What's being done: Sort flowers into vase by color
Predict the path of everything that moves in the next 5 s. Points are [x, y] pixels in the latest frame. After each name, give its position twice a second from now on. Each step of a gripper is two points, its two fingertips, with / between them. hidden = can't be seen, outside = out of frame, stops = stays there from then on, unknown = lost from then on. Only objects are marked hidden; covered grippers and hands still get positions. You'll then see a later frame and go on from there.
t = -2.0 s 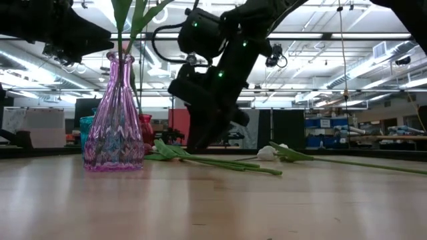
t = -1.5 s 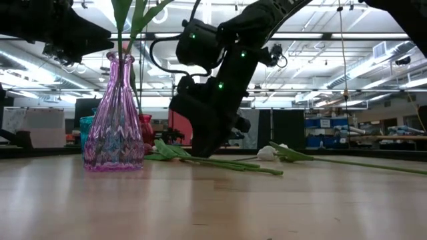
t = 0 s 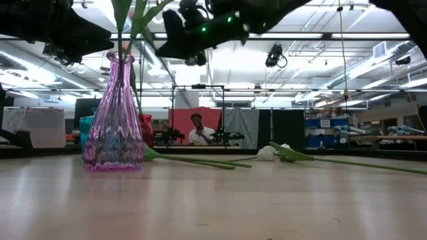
pink tulip: [151, 43] [147, 36] [141, 48] [143, 49] [143, 49] [142, 56] [138, 77] [135, 83] stops
robot's left gripper: [113, 45]/[111, 36] [113, 50]/[110, 41] stops
robot's right gripper: [155, 55]/[156, 55] [155, 39]/[156, 39] [142, 44]/[142, 44] [142, 50]/[143, 50] [144, 46]/[144, 46] [144, 49]/[144, 49] [138, 75]/[140, 76] [149, 94]/[154, 97] [230, 114]/[235, 114] [302, 136]/[307, 136] [319, 149]/[326, 148]

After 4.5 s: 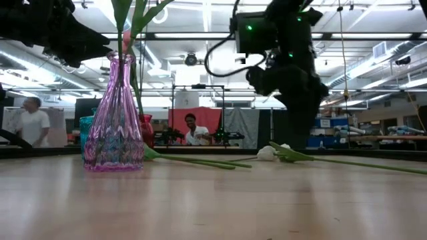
white tulip: [320, 159] [320, 159] [320, 159] [316, 158] [294, 129] [207, 85] [170, 37] [161, 34] [168, 37] [170, 35] [172, 36]
robot's left gripper: [112, 52]/[109, 44] [112, 52]/[109, 44] [112, 53]/[109, 44] [112, 53]/[109, 44] [113, 39]/[107, 28] [112, 32]/[106, 21] [112, 46]/[108, 40] [129, 41]/[128, 34] [153, 34]/[157, 29] [168, 33]/[173, 29] [182, 34]/[186, 31]
robot's right gripper: [302, 136]/[307, 136] [319, 149]/[326, 148] [331, 164]/[337, 162] [329, 163]/[329, 163] [302, 132]/[302, 132] [217, 97]/[218, 97] [169, 31]/[170, 32] [163, 4]/[164, 4] [172, 20]/[172, 20] [174, 11]/[174, 11] [175, 14]/[175, 14]

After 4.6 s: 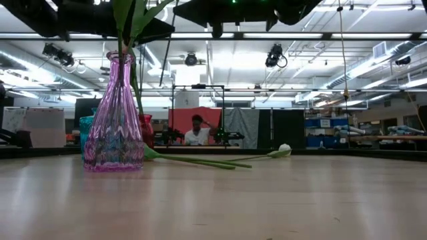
white tulip: [170, 35] [172, 37] [175, 39] [163, 40] [136, 39] [120, 41] [118, 46] [115, 50] [113, 57] [113, 60] [122, 62]
teal glass vase: [101, 135] [101, 135] [101, 135] [101, 135] [101, 135] [101, 135] [93, 135] [92, 135] [95, 134] [100, 134] [101, 134]
robot's left gripper: [170, 33]/[175, 29] [183, 35]/[187, 33] [183, 35]/[184, 35] [175, 35]/[175, 35] [142, 32]/[142, 32] [128, 30]/[128, 30] [129, 46]/[129, 46] [123, 52]/[123, 52] [125, 47]/[125, 47] [122, 65]/[121, 65] [123, 74]/[119, 69]
robot's right gripper: [174, 11]/[174, 12] [175, 14]/[175, 14] [175, 24]/[176, 24] [184, 12]/[188, 18] [213, 19]/[215, 25] [219, 27]/[222, 32] [219, 24]/[221, 30] [219, 25]/[221, 30] [219, 24]/[221, 30] [219, 24]/[221, 29] [222, 44]/[225, 50]

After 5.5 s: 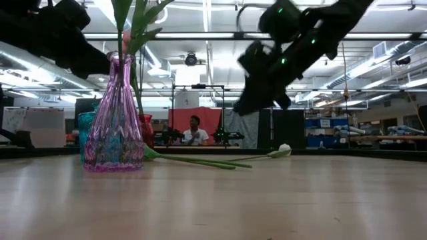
white tulip: [267, 155] [267, 155] [267, 155] [267, 155] [267, 155] [259, 156] [227, 105] [194, 54] [180, 27] [179, 16] [180, 18]
robot's left gripper: [120, 70]/[118, 66] [118, 59]/[117, 55] [120, 51]/[118, 46] [121, 44]/[120, 40] [121, 46]/[119, 42] [121, 45]/[119, 42] [121, 43]/[120, 42] [119, 23]/[121, 18] outside outside outside
robot's right gripper: [233, 109]/[238, 113] [254, 144]/[263, 143] [258, 151]/[268, 150] [260, 154]/[271, 154] [259, 163]/[270, 162] [265, 164]/[266, 164] [239, 125]/[239, 125] [178, 49]/[178, 49] outside outside outside

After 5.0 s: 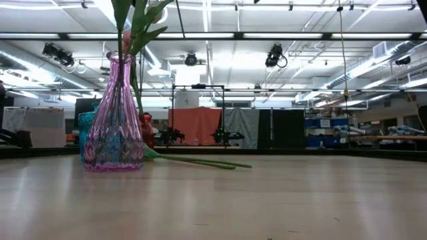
white tulip: [180, 18] [181, 22] [163, 21] [130, 25] [111, 40] [108, 50] [110, 60] [113, 67] [121, 67] [126, 68] [129, 69]
robot's left gripper: outside outside outside outside [121, 32]/[121, 32] [118, 37]/[117, 37] [118, 64]/[118, 64] [118, 80]/[113, 75] [117, 80]/[111, 73] [115, 82]/[109, 77] [113, 76]/[108, 70]
robot's right gripper: outside outside outside [183, 7]/[184, 11] [193, 42]/[195, 46] [193, 43]/[195, 47] [192, 43]/[194, 47] [192, 45]/[194, 49] [201, 79]/[205, 83] [179, 127]/[186, 128] [155, 154]/[163, 151]

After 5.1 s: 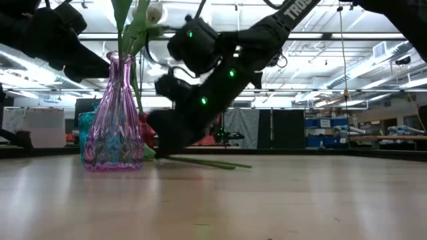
purple tulip: [171, 157] [200, 118] [228, 78] [236, 31] [197, 33] [168, 24] [186, 15] [197, 9] hidden hidden hidden
white tulip: [163, 157] [178, 157] [193, 157] [199, 157] stops
robot's left gripper: [113, 75]/[109, 68] [113, 75]/[109, 67] [116, 70]/[112, 61] [113, 56]/[103, 43] [101, 52]/[78, 35] [102, 54]/[80, 36] [119, 11]/outside outside outside outside outside
robot's right gripper: [157, 157]/[164, 154] [191, 155]/[191, 154] [228, 87]/[228, 87] [230, 12]/[230, 13] outside outside outside outside outside outside outside

